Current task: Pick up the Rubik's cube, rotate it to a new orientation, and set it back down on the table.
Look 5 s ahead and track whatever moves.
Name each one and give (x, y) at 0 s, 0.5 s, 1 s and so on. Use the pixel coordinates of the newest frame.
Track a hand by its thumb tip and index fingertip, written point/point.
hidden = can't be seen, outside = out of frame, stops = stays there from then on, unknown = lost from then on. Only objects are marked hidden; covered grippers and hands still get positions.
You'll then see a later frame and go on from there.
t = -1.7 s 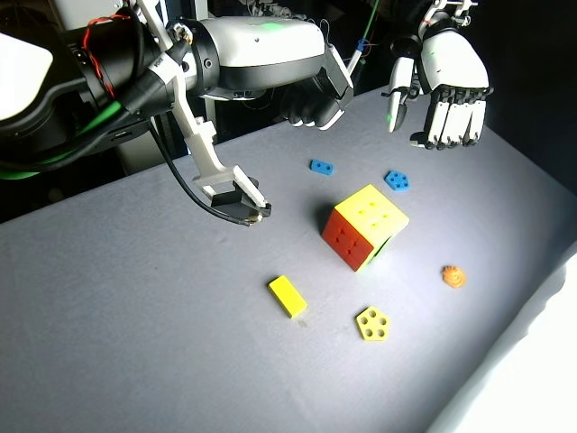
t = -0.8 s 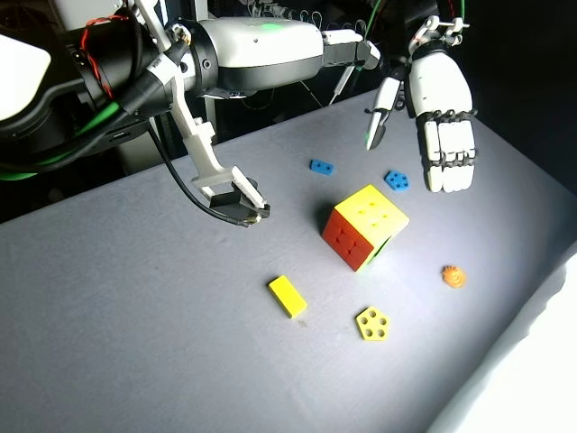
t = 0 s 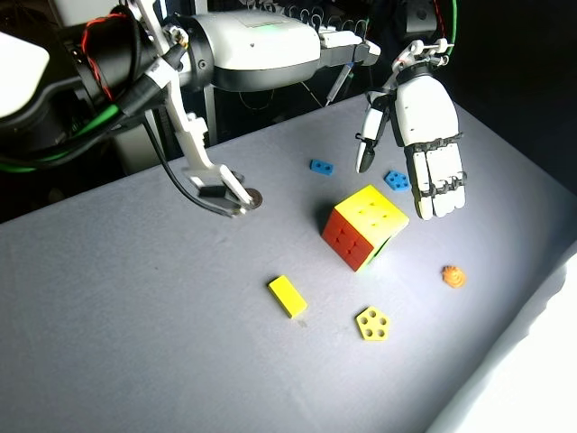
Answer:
Rubik's cube: (364, 227) (364, 227) (364, 227) (364, 227) (364, 227) (364, 227) (364, 227) (364, 227) (363, 223) (361, 212) (358, 202)
left robot hand: (302, 60)/(373, 52) (308, 82)/(386, 106) (311, 99)/(392, 144) (309, 111)/(388, 155) (308, 122)/(384, 167) (307, 140)/(389, 191) (308, 152)/(395, 198) (310, 150)/(399, 192) (311, 147)/(401, 184) (311, 142)/(402, 174) (311, 136)/(403, 164)
right robot hand: (361, 170)/(425, 216) (356, 177)/(417, 225) (352, 183)/(412, 233) (350, 188)/(411, 241) (348, 194)/(410, 248) (345, 199)/(407, 254) (345, 200)/(407, 256) (345, 199)/(401, 251) (345, 195)/(397, 244) (343, 185)/(396, 233) (341, 176)/(395, 221)

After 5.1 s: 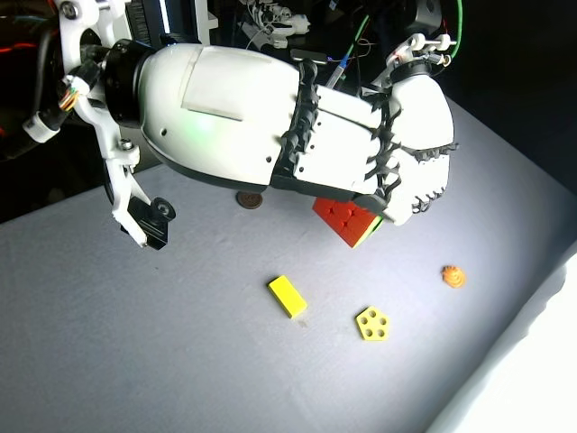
Rubik's cube: (358, 199) (375, 196) (370, 193) (370, 193) (371, 192) (373, 191) (375, 191) (378, 191) (380, 191) (383, 191) (385, 191)
left robot hand: (311, 135)/(403, 162) (313, 158)/(382, 152) (314, 160)/(373, 150) (309, 166)/(362, 157) (305, 169)/(355, 163) (300, 171)/(350, 169) (295, 173)/(341, 172) (288, 174)/(332, 176) (292, 176)/(336, 179) (296, 178)/(340, 181) (300, 180)/(344, 184)
right robot hand: (341, 174)/(395, 219) (355, 163)/(416, 217) (351, 160)/(410, 216) (350, 160)/(410, 217) (349, 161)/(410, 217) (349, 161)/(409, 217) (351, 163)/(413, 217) (353, 165)/(417, 217) (356, 166)/(420, 217) (359, 167)/(423, 217) (362, 169)/(426, 217)

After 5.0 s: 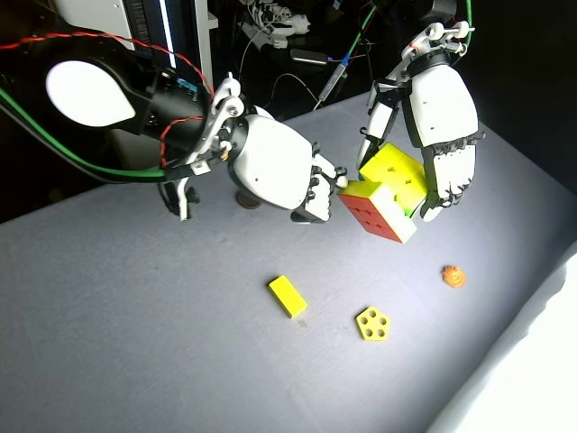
Rubik's cube: (385, 191) (387, 191) (389, 191) (390, 191) (385, 192) (380, 192) (375, 199) (366, 209) (358, 219) (356, 223) (354, 223)
left robot hand: (300, 180)/(344, 184) (305, 180)/(347, 185) (309, 179)/(350, 187) (310, 179)/(349, 191) (297, 182)/(339, 208) (283, 187)/(326, 226) (284, 190)/(337, 251) (282, 196)/(342, 269) (279, 202)/(343, 271) stops
right robot hand: (362, 169)/(426, 217) (363, 169)/(429, 217) (365, 169)/(431, 217) (365, 169)/(431, 218) (359, 168)/(425, 218) (354, 167)/(420, 219) (350, 175)/(414, 223) (342, 185)/(404, 230) (336, 194)/(395, 239) (334, 198)/(392, 242) (333, 198)/(391, 241)

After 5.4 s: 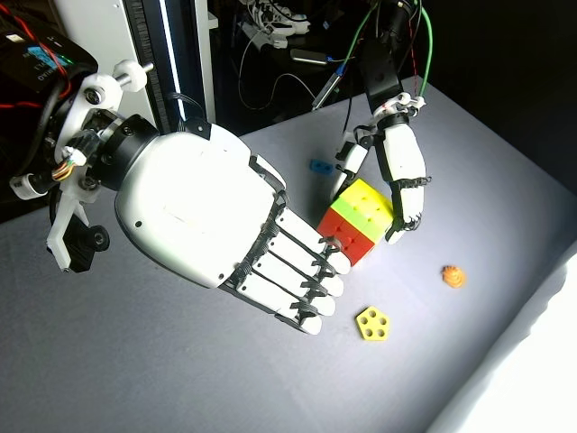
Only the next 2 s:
left robot hand: (280, 201)/(346, 267) (280, 201)/(346, 267) (281, 199)/(345, 263) (278, 197)/(339, 260) (274, 198)/(331, 262)
right robot hand: (333, 198)/(390, 240) (333, 195)/(403, 241) (334, 192)/(415, 241) (341, 172)/(428, 230) (351, 149)/(442, 215)

